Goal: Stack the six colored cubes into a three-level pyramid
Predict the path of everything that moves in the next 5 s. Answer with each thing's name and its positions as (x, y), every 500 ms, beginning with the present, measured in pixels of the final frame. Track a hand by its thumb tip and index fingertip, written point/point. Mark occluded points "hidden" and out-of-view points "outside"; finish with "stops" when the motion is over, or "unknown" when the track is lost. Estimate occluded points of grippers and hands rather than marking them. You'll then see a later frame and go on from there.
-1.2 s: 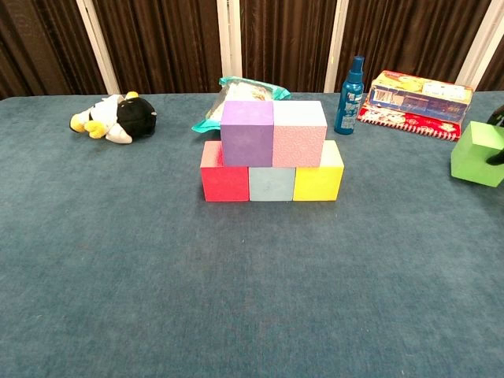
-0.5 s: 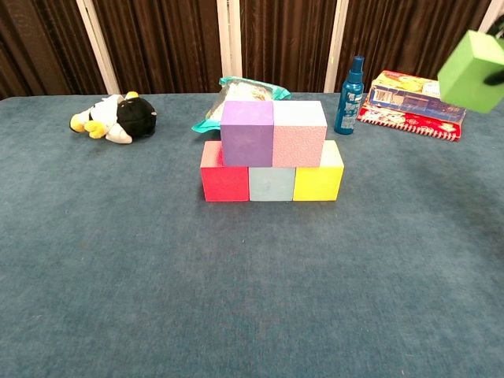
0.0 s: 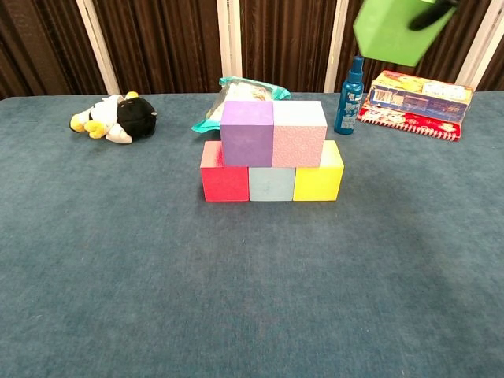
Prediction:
green cube: (399, 26) (342, 39) (303, 56) (289, 64) (280, 75) (276, 78) (273, 85) (278, 84) stops
black five-fingered robot hand: (413, 26)/(409, 0) (350, 42)/(345, 17) (306, 63)/(300, 34) (292, 70)/(287, 43) (284, 81)/(279, 53) (280, 84)/(276, 57) (277, 91)/(272, 65) (282, 91)/(277, 63) (285, 95)/(274, 54) (284, 91)/(269, 43) (282, 87)/(264, 31)

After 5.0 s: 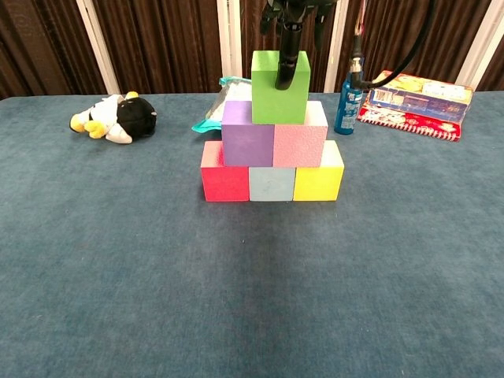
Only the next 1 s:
black five-fingered robot hand: (282, 87)/(264, 31) (328, 50)/(324, 0) (463, 39)/(472, 0)

